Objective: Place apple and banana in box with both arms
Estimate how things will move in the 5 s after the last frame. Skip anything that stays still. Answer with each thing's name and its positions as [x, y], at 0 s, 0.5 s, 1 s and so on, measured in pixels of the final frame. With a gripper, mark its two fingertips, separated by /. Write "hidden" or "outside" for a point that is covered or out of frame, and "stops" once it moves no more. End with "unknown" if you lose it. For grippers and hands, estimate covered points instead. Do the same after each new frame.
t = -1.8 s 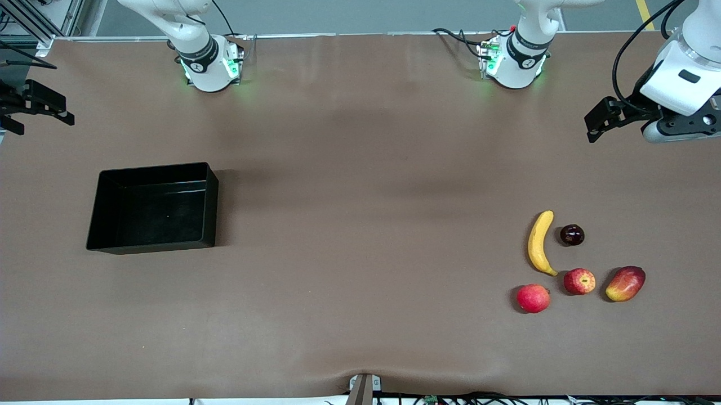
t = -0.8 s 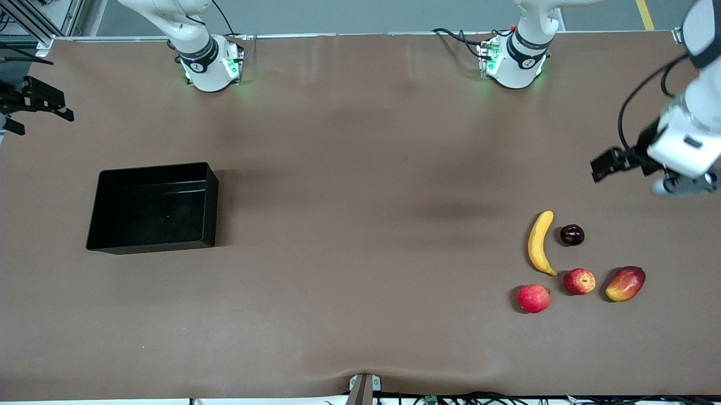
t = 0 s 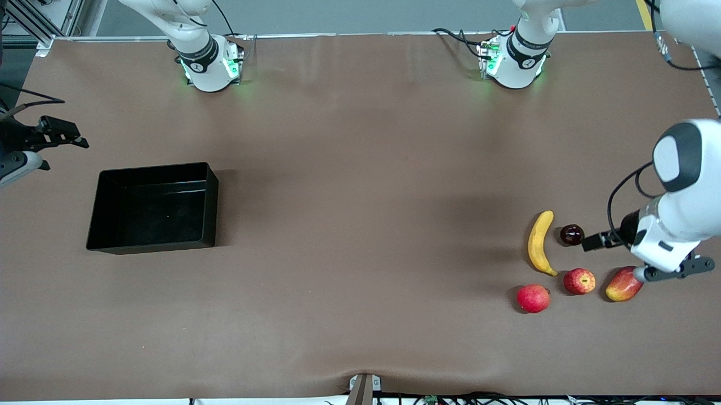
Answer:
black box: [153, 208] [153, 208] [153, 208] [153, 208] [154, 208] [162, 204] [171, 200] [229, 207] [330, 213] [374, 227] [379, 227]
red-yellow apple: [579, 281] [579, 281] [579, 281] [579, 281] [579, 281] [579, 281] [579, 281] [582, 282] [595, 285] [566, 274] [492, 251]
robot's left gripper: [585, 248]/[622, 241] [581, 270]/[615, 267] [572, 276]/[605, 279] [566, 279]/[597, 282] [564, 279]/[595, 282] [565, 278]/[597, 282] [567, 278]/[594, 281] [572, 280]/[594, 283] [584, 283]/[608, 286] [555, 271]/[580, 272] [487, 250]/[512, 248]
robot's right gripper: [49, 165]/[85, 144] [54, 178]/[87, 158] [59, 197]/[91, 181] [67, 206]/[96, 194] [87, 197]/[104, 189] [102, 193]/[104, 192] [113, 191]/[115, 190] [171, 188]/[173, 187] [274, 187]/[276, 187] [324, 195]/[326, 196] [323, 198]/[337, 200]

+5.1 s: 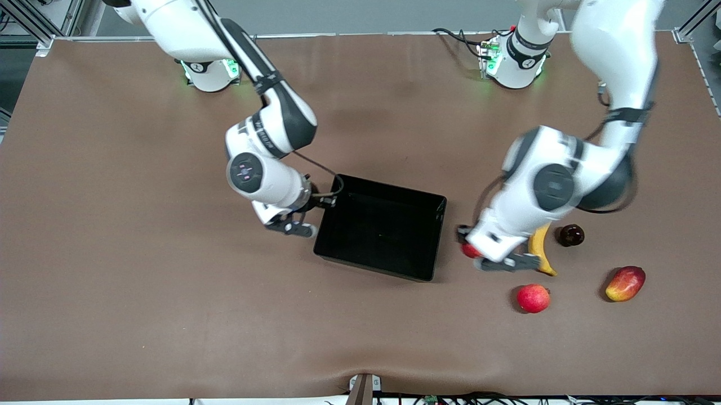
red-yellow apple: [474, 245] hidden [407, 222] stops
yellow banana: [541, 243] [541, 243] [541, 243] [541, 243] [541, 243] [541, 243] [541, 243] [541, 243] [542, 242] [539, 237] [488, 222]
robot's left gripper: [465, 242]/[489, 241] [411, 215]/[434, 217] [395, 218]/[416, 219] [394, 217]/[417, 219] [407, 232]/[440, 232] [501, 256]/[539, 256] [527, 250]/[560, 255] [524, 244]/[552, 248] [527, 243]/[538, 245] [533, 239]/[547, 242] [475, 218]/[490, 221]
robot's right gripper: [315, 203]/[335, 206] [215, 201]/[245, 214] [123, 192]/[148, 212] [43, 128]/[76, 144] [11, 86]/[57, 94] [25, 94]/[72, 98] stops

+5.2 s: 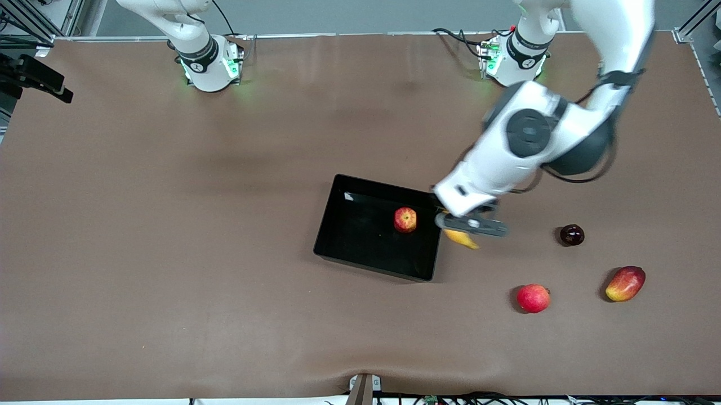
yellow banana: [457, 215] [398, 215] [368, 216] [368, 220] stops
robot's left gripper: [440, 210]/[454, 212] [384, 209]/[397, 213] [357, 211]/[368, 216] [354, 215]/[365, 218] [355, 221]/[369, 225] [351, 239]/[384, 247] [430, 258]/[472, 258] [507, 253]/[553, 247] [558, 219]/[606, 211] [580, 169]/[631, 162] [601, 137]/[651, 134]

